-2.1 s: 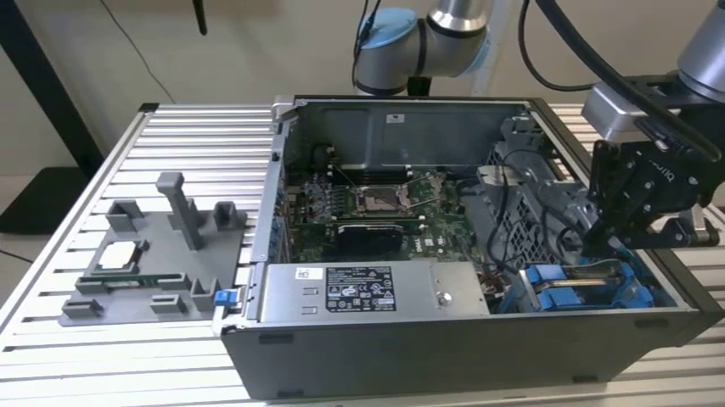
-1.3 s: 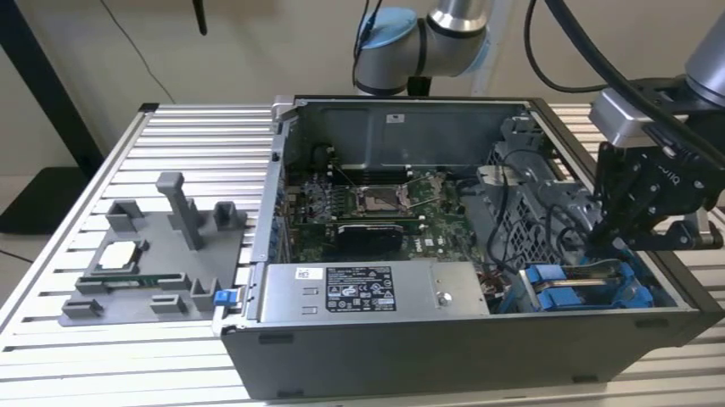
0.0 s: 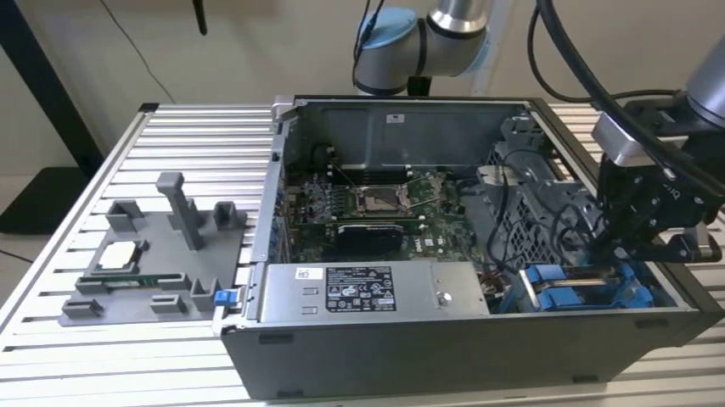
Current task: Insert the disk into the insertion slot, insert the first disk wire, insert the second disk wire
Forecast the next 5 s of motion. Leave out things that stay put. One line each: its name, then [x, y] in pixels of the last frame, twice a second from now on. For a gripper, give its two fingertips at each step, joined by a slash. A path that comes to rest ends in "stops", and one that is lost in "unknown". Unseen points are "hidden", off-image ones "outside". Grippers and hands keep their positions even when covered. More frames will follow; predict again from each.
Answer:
gripper: [602, 257]/[602, 257] [605, 260]/[605, 260] [606, 262]/[606, 262] [606, 263]/[606, 263] [605, 263]/[605, 263] [603, 263]/[603, 263] [601, 264]/[601, 264] [585, 228]/[628, 298] [592, 218]/[637, 288] [598, 209]/[646, 279] [602, 203]/[652, 274]

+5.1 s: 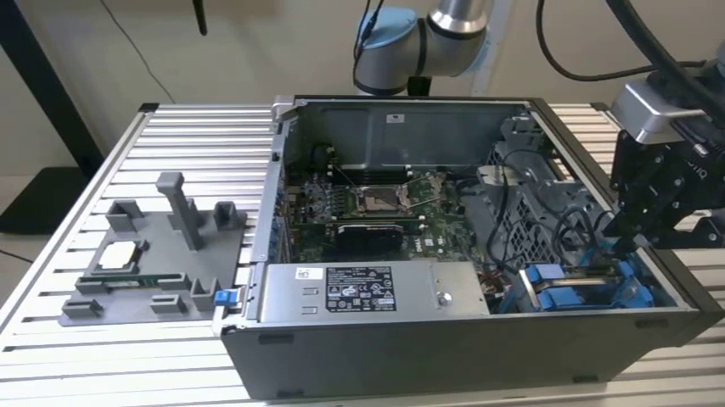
gripper: [603, 202]/[652, 273] [603, 201]/[653, 272] [602, 198]/[651, 268] [599, 192]/[647, 260] [600, 187]/[648, 254] [605, 185]/[653, 251] [610, 182]/[659, 248] [616, 180]/[666, 245] [618, 181]/[668, 246] [617, 183]/[666, 248] [613, 185]/[662, 249]

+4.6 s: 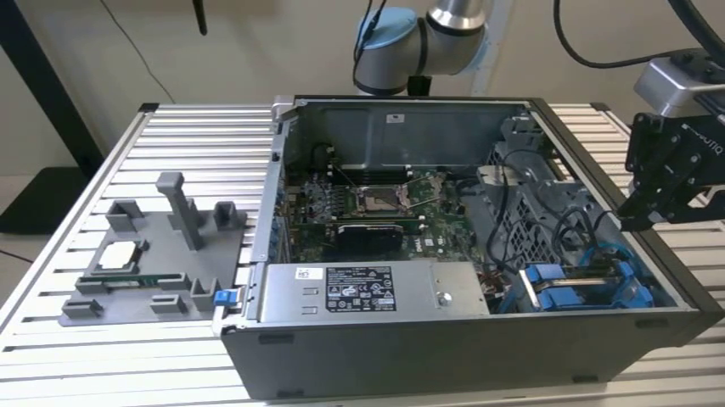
gripper: [616, 184]/[666, 248] [613, 185]/[661, 249] [612, 185]/[660, 249] [626, 223]/[626, 223] [626, 223]/[626, 223] [626, 223]/[626, 223] [627, 220]/[627, 220] [626, 215]/[626, 215] [618, 211]/[618, 211] [604, 209]/[604, 209] [587, 208]/[587, 208]

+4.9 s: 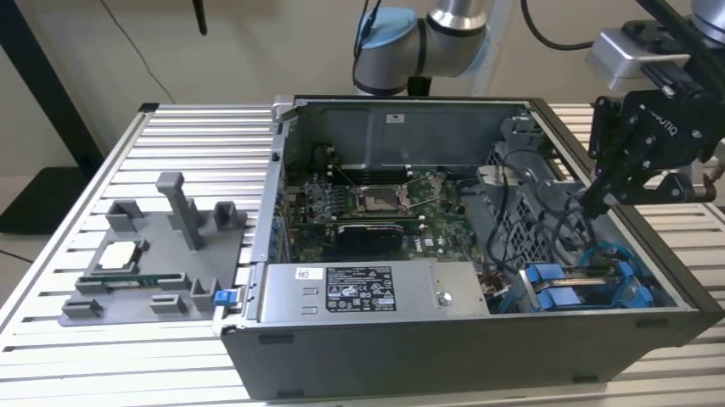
gripper: [591, 208]/[591, 208] [576, 210]/[576, 210] [573, 216]/[573, 216] [573, 221]/[573, 221] [574, 225]/[574, 225] [574, 226]/[574, 226] [572, 228]/[572, 228] [572, 234]/[572, 234] [577, 243]/[577, 243] [576, 247]/[576, 247] [578, 249]/[578, 249]

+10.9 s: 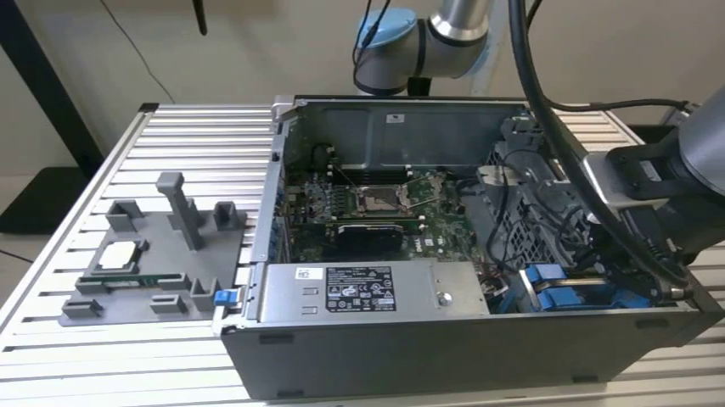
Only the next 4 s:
gripper: [585, 264]/[585, 264] [581, 255]/[591, 277] [579, 217]/[614, 296] [586, 207]/[623, 287] [592, 197]/[631, 279] [596, 196]/[637, 279] [599, 202]/[645, 283] [610, 187]/[659, 270] [611, 185]/[661, 268]

